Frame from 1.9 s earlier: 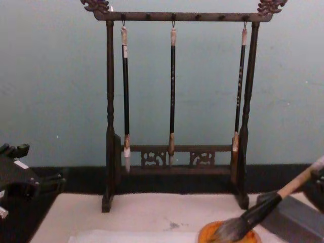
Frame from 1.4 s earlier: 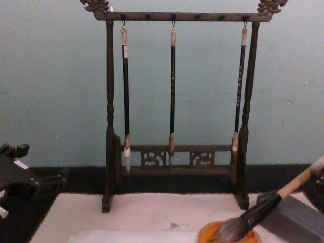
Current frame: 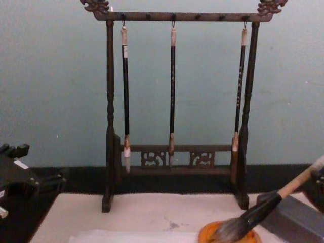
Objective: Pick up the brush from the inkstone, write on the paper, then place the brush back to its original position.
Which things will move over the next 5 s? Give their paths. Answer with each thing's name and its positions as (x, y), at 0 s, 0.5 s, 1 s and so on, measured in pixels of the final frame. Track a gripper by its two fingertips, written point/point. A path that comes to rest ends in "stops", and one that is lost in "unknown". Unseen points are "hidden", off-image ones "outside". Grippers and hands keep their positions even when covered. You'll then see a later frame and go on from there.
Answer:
right gripper: (314, 175)/(323, 195) (314, 175)/(323, 195) (317, 170)/(323, 190) outside (322, 160)/(323, 177) (305, 147)/(323, 163) (301, 149)/(323, 166) (298, 151)/(323, 168) (298, 152)/(323, 168) (299, 156)/(322, 167) (303, 162)/(315, 161)

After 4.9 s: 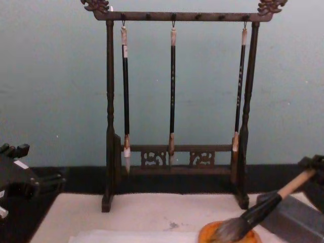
large calligraphy brush with wooden handle: (265, 206) (266, 204) (269, 202) (278, 194) (271, 175) (246, 173) (221, 172) (199, 177) (182, 193) (182, 194) (190, 189)
right gripper: (302, 162)/(316, 162) (307, 160)/(310, 158) (312, 156)/(308, 153) (319, 141)/(315, 137) (308, 120)/(303, 116) (272, 114)/(266, 113) (236, 108)/(229, 110) (205, 110)/(199, 115) (183, 125)/(177, 132) (182, 128)/(176, 135) (193, 124)/(186, 130)

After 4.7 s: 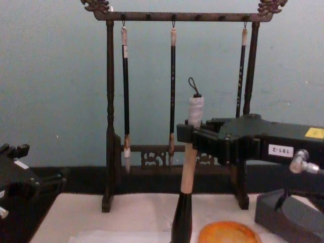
large calligraphy brush with wooden handle: (186, 191) (193, 187) (195, 183) (198, 148) (207, 135) (242, 139) (272, 148) (279, 175) (278, 187) (273, 195) (270, 200)
right gripper: (188, 127)/(181, 133) (196, 122)/(190, 128) (198, 119)/(191, 126) (211, 77)/(203, 80) (228, 66)/(221, 65) (276, 80)/(271, 76) (317, 97)/(312, 92) (323, 127)/(319, 123) (323, 141)/(319, 137) (319, 152)/(315, 149) (315, 160)/(311, 157)

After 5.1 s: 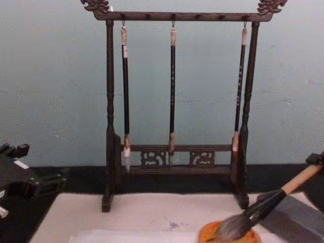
large calligraphy brush with wooden handle: (269, 201) (269, 204) (269, 207) stops
right gripper: (315, 161)/(310, 158) (315, 165)/(311, 162) (315, 167)/(312, 166) (311, 164)/(316, 168) (308, 162)/(320, 169) (305, 158)/(323, 171) (304, 153)/(323, 168) (314, 151)/(323, 166) (307, 153)/(323, 169) (300, 155)/(323, 171) (295, 156)/(323, 173)

